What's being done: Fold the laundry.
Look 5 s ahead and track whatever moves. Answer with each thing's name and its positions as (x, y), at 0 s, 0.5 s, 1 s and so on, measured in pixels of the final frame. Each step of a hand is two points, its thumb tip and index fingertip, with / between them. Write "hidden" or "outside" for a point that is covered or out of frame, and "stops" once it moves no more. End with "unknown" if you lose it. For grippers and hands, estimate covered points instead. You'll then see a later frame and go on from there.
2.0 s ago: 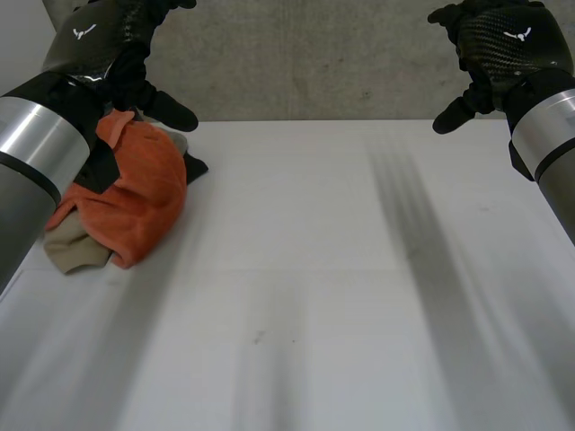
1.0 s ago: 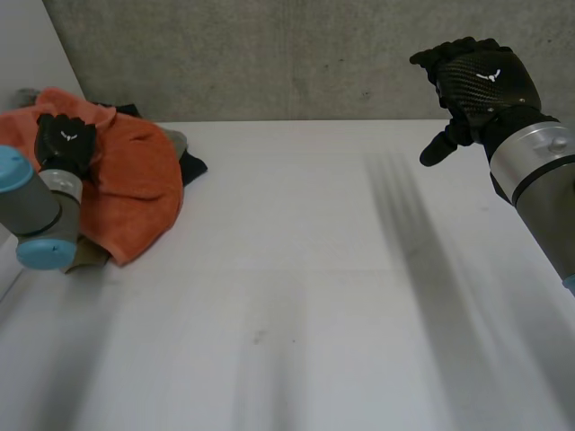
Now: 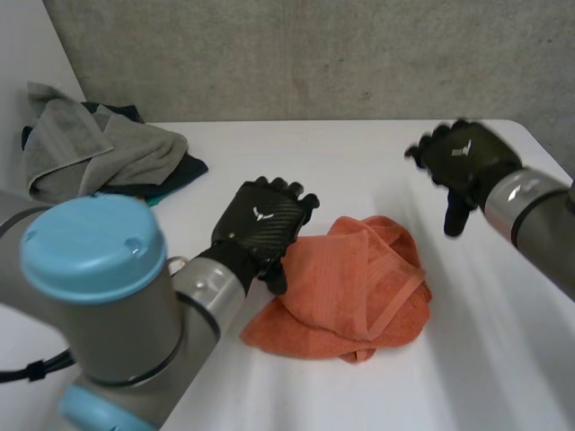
orange towel: (343, 289) (342, 290) (341, 291) (447, 112) (370, 251) (369, 260) (367, 268) (376, 242) (351, 196) (271, 73) (299, 178)
left robot hand: (280, 290)/(314, 200) (296, 275)/(332, 203) (312, 260)/(349, 206) (146, 25)/(148, 2) (197, 211)/(205, 128) (231, 237)/(249, 157) (265, 263)/(293, 186) (263, 249)/(284, 186) (248, 169)/(256, 137) (224, 89)/(232, 49) (202, 151)/(225, 92)
right robot hand: (452, 232)/(409, 154) (435, 260)/(398, 198) (418, 289)/(388, 242) (471, 56)/(465, 25) (334, 294)/(295, 251) (365, 268)/(333, 232) (396, 242)/(371, 214) (429, 168)/(404, 139) (443, 130)/(427, 101) (458, 94)/(442, 47) (468, 189)/(433, 127)

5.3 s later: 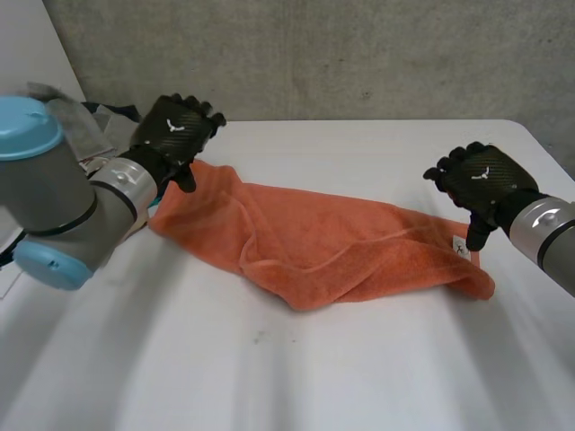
orange towel: (316, 241) (316, 240) (319, 241) (319, 241) (314, 54) (305, 223) (303, 224) (302, 225) (310, 225) (322, 224) (319, 233)
left robot hand: (190, 188)/(221, 119) (231, 230)/(257, 191) (214, 213)/(240, 176) (208, 217)/(233, 181) (115, 13)/(119, 2) (167, 279)/(181, 251) (166, 295)/(178, 258) (164, 302)/(174, 259) (158, 270)/(167, 237) (132, 224)/(139, 199) (124, 225)/(132, 200)
right robot hand: (473, 246)/(428, 175) (465, 279)/(420, 211) (457, 251)/(411, 187) (416, 247)/(395, 226) outside (447, 266)/(420, 236) (450, 273)/(425, 244) (456, 275)/(432, 245) (473, 251)/(447, 219) (521, 227)/(486, 190) (500, 262)/(467, 215)

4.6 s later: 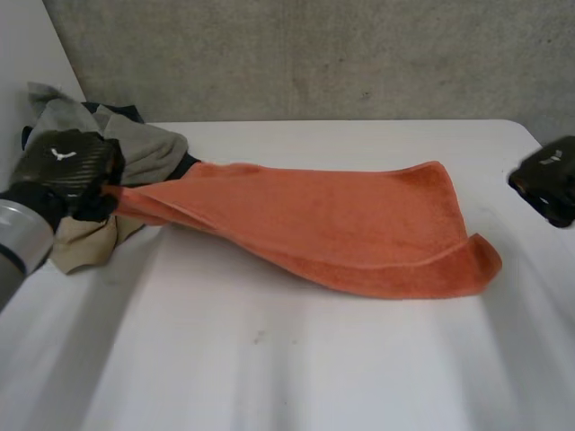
orange towel: (328, 223) (316, 236) (316, 233) (346, 301) (359, 133) (331, 129) (343, 248) (353, 239) (355, 240) (374, 248) (372, 249)
left robot hand: (111, 205)/(117, 180) (128, 230)/(136, 206) (127, 237)/(135, 213) (119, 338)/(151, 296) (156, 66)/(169, 34) (172, 153)/(185, 121) (146, 283)/(174, 245) (191, 225)/(212, 192) (202, 220)/(228, 161) (197, 232)/(227, 160) (193, 242)/(224, 163)
right robot hand: (555, 222)/(514, 182) (486, 272)/(456, 223) (490, 247)/(461, 215) (571, 293)/(534, 261) (572, 45)/(571, 20) (513, 148)/(501, 119) (560, 248)/(543, 227) (535, 218)/(518, 191) (534, 255)/(509, 200) (534, 233)/(507, 185) (442, 220)/(406, 183)

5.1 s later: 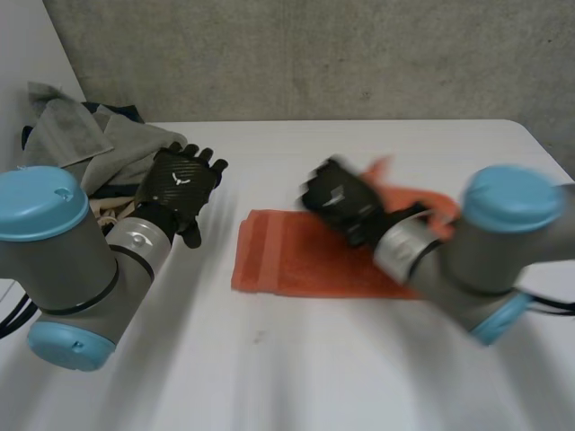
orange towel: (350, 243) (338, 252) (342, 252) (324, 255) (306, 257) (340, 242) (386, 222) (483, 192) (510, 195) (523, 198) (543, 198)
left robot hand: (194, 243)/(223, 163) (232, 242)/(265, 160) (258, 254)/(291, 174) (251, 264)/(277, 185) (245, 274)/(262, 197) (268, 264)/(301, 179) (299, 250)/(353, 154) (330, 235)/(401, 126) (331, 237)/(401, 128) (332, 243)/(398, 136) (334, 250)/(403, 143)
right robot hand: (351, 240)/(306, 202) (379, 259)/(340, 213) (447, 255)/(422, 215) (411, 261)/(386, 210) (375, 267)/(350, 206) (400, 243)/(382, 190) (440, 211)/(429, 171) (542, 172)/(541, 147) (566, 195)/(567, 139) (567, 196)/(561, 163) outside

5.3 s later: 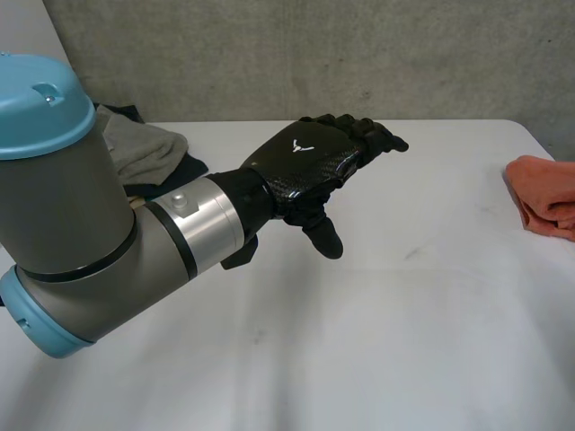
grey towel: (97, 149) (97, 149) (97, 149) (124, 76) (275, 251) (277, 251) (277, 251) (263, 244) (241, 196) (265, 90) (287, 138)
left robot hand: (336, 254)/(405, 147) (137, 22)/(157, 0) (69, 162)/(72, 123) (135, 49)/(144, 13) (245, 277)/(258, 189) (197, 312)/(247, 239) (179, 308)/(208, 266) (167, 244)/(180, 214) (108, 119)/(111, 88) outside outside
right robot hand: outside (489, 78)/(472, 7) (376, 318)/(323, 244) (420, 239)/(387, 154) (423, 236)/(396, 154) (413, 284)/(364, 215) (391, 260)/(339, 198) (334, 233)/(315, 215) (458, 146)/(426, 115) (456, 18)/(447, 2) (445, 97)/(426, 78)

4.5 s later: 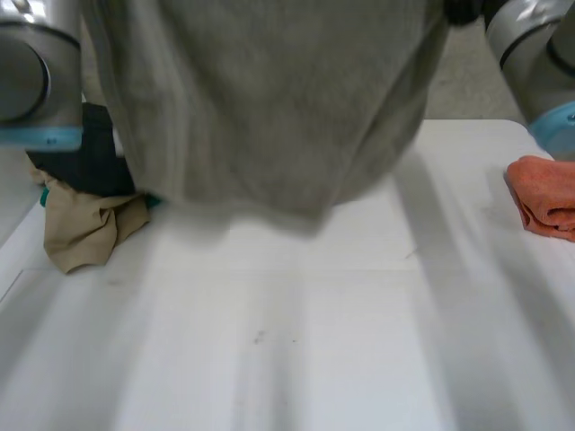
grey towel: (265, 90) (287, 138) (309, 187) (331, 235) (323, 240) (316, 244) (316, 244) (314, 240) (309, 233) (329, 273) (342, 273)
left robot hand: outside outside outside (178, 210)/(185, 184) (166, 223)/(174, 196) (156, 234)/(164, 207) (155, 236)/(163, 209) (152, 235)/(160, 208) (148, 232)/(156, 206) (120, 328)/(142, 288) (162, 262)/(183, 224)
right robot hand: (456, 18)/(447, 2) (445, 97)/(426, 78) (433, 176)/(405, 155) (421, 255)/(384, 232) (443, 267)/(410, 241) (462, 284)/(432, 256) (457, 287)/(424, 261) (458, 273)/(425, 247) (464, 255)/(435, 226) (535, 299)/(502, 269) (523, 255)/(496, 225)

